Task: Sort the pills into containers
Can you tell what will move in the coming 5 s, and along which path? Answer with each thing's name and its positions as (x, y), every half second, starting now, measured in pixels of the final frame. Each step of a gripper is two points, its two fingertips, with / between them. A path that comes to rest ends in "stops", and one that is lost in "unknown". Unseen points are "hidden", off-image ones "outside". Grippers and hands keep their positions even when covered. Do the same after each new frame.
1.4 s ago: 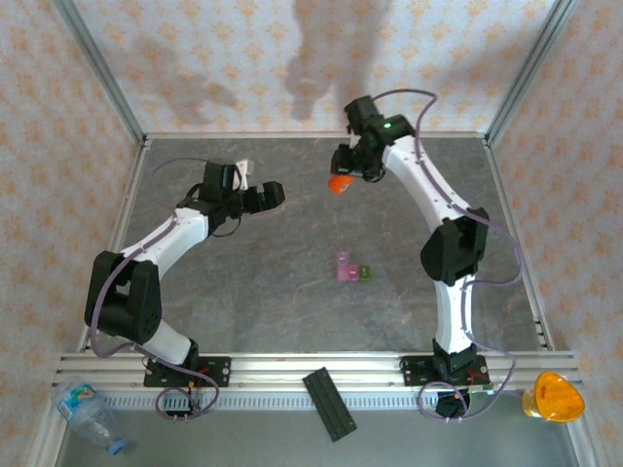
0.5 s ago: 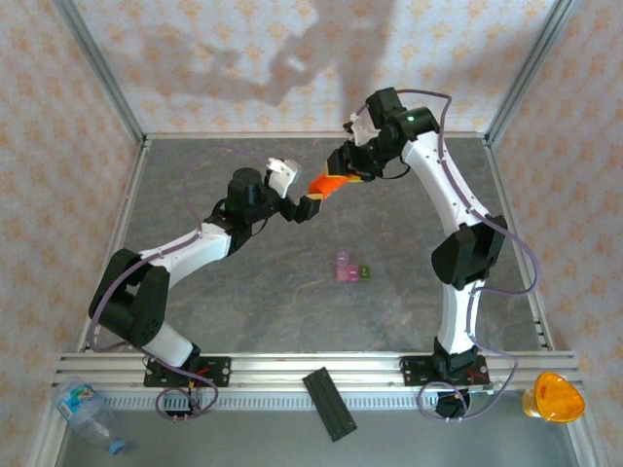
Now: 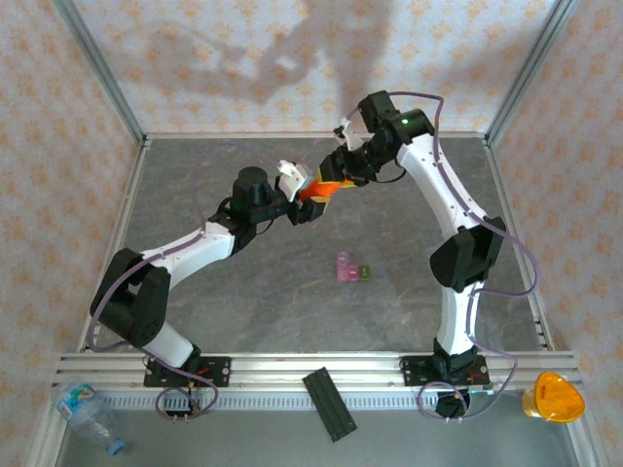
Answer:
robot's right gripper: (321, 182)/(333, 184) (320, 184)/(332, 187) (321, 184)/(333, 188) (320, 182)/(332, 186) (318, 180)/(329, 184) (319, 180)/(330, 185) (340, 152)/(359, 166) (351, 145)/(371, 163) (335, 150)/(354, 165) (325, 164)/(342, 177) (326, 169)/(335, 177)

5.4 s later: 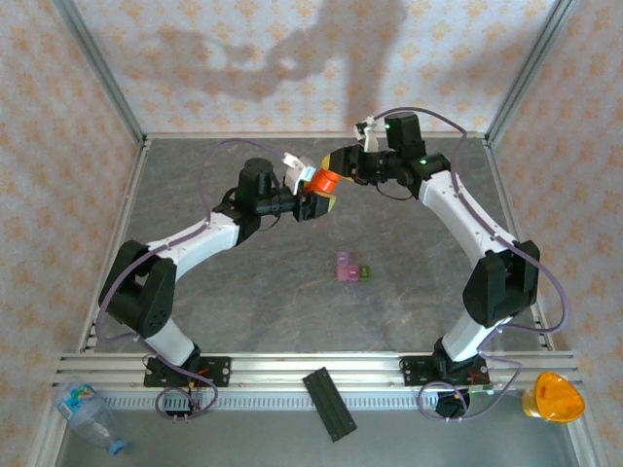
orange pill bottle: (319, 184) (311, 177) (311, 175) (311, 178) (312, 179) (312, 173) (314, 175) stops
orange bottle cap: (331, 173) (322, 165) (320, 162) (320, 167) (324, 169) (324, 161) (323, 163) stops
robot's left gripper: (325, 188)/(334, 197) (314, 178)/(325, 188) (308, 176)/(321, 188) (310, 177)/(323, 189) (317, 182)/(328, 193) (320, 174)/(331, 183) (310, 176)/(323, 188) (309, 176)/(323, 188) (316, 181)/(328, 192) (321, 179)/(332, 189) (312, 174)/(325, 186)
robot's right gripper: (324, 167)/(333, 171) (329, 154)/(345, 164) (321, 153)/(339, 170) (312, 160)/(324, 171) (320, 164)/(328, 171) (328, 143)/(341, 153) (332, 143)/(348, 161) (316, 159)/(327, 169) (323, 162)/(329, 168) (332, 143)/(344, 155) (335, 148)/(352, 167)

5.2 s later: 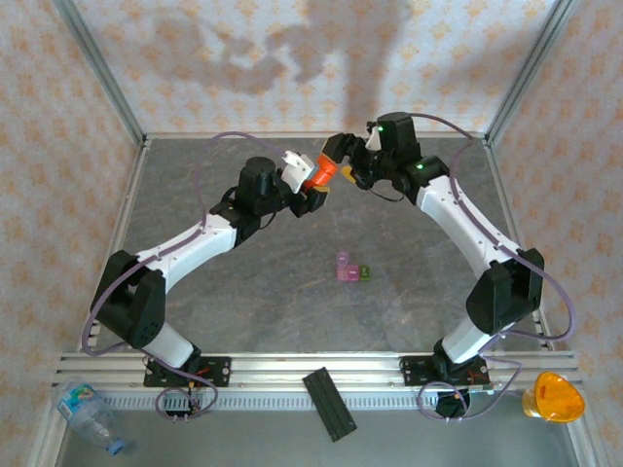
robot's right gripper: (325, 152)/(342, 170) (318, 157)/(334, 171) (323, 160)/(332, 167) (326, 149)/(337, 156) (342, 139)/(359, 157) (318, 154)/(335, 168) (323, 159)/(333, 166) (328, 153)/(333, 156) (334, 140)/(348, 147) (331, 145)/(350, 162) (322, 158)/(338, 173)

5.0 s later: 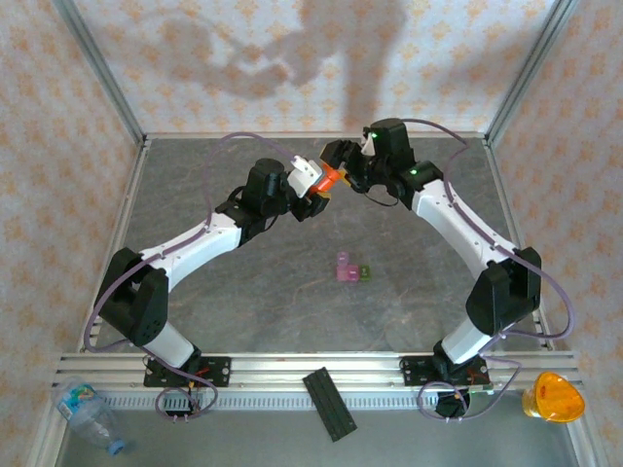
robot's left gripper: (316, 181)/(328, 194) (316, 180)/(328, 194) (324, 179)/(335, 190) (325, 180)/(337, 193) (317, 173)/(330, 187) (317, 175)/(330, 188) (317, 175)/(330, 188) (325, 179)/(336, 192) (329, 183)/(338, 194) (321, 179)/(333, 190) (314, 182)/(326, 193)
robot's right gripper: (322, 158)/(338, 173) (324, 163)/(333, 171) (327, 157)/(332, 161) (332, 140)/(348, 151) (331, 154)/(349, 171) (324, 160)/(337, 172) (328, 160)/(336, 168) (335, 164)/(342, 168) (345, 154)/(352, 155) (368, 165)/(379, 169) (400, 214)/(412, 218)

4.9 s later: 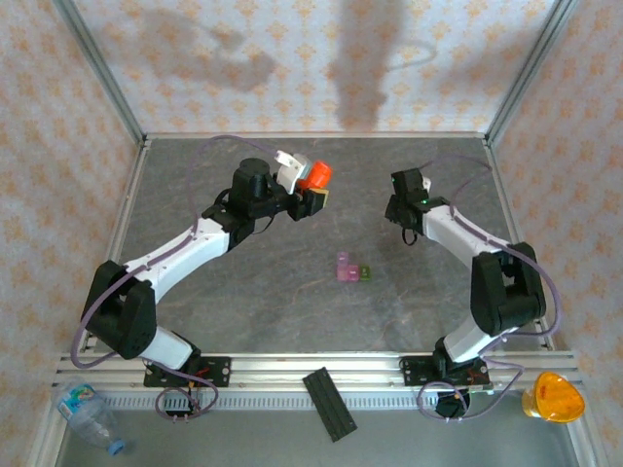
orange pill bottle: (312, 179) (313, 181) (312, 184) (315, 197) (315, 221) (317, 247) (323, 260) (327, 271) stops
robot's left gripper: (314, 182)/(327, 192) (314, 184)/(327, 195) (312, 185)/(325, 196) (314, 198)/(327, 210) (313, 227)/(325, 239) (315, 255)/(325, 267) (317, 268)/(328, 280) (320, 275)/(331, 287) stops
robot's right gripper: (396, 209)/(408, 213) (403, 228)/(414, 233) (395, 226)/(424, 241) (400, 202)/(432, 219) (379, 234)/(406, 243) (370, 260)/(395, 265) (370, 266)/(391, 271) (367, 267)/(386, 271) stops

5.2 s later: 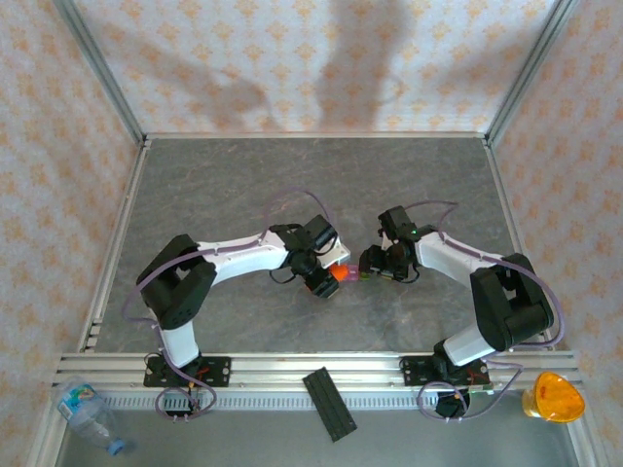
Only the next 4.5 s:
orange pill bottle: (327, 275) (326, 274) (326, 273) (327, 273) (327, 273) (326, 275) (325, 279) (325, 278) (326, 274) (330, 262)
robot's right gripper: (364, 270)/(381, 274) (364, 269)/(380, 274) (364, 269)/(380, 274) (363, 270)/(380, 274) (363, 269)/(380, 274) (363, 270)/(380, 274) (363, 269)/(379, 274) (365, 271)/(382, 275) (364, 265)/(382, 269) (365, 248)/(383, 253)

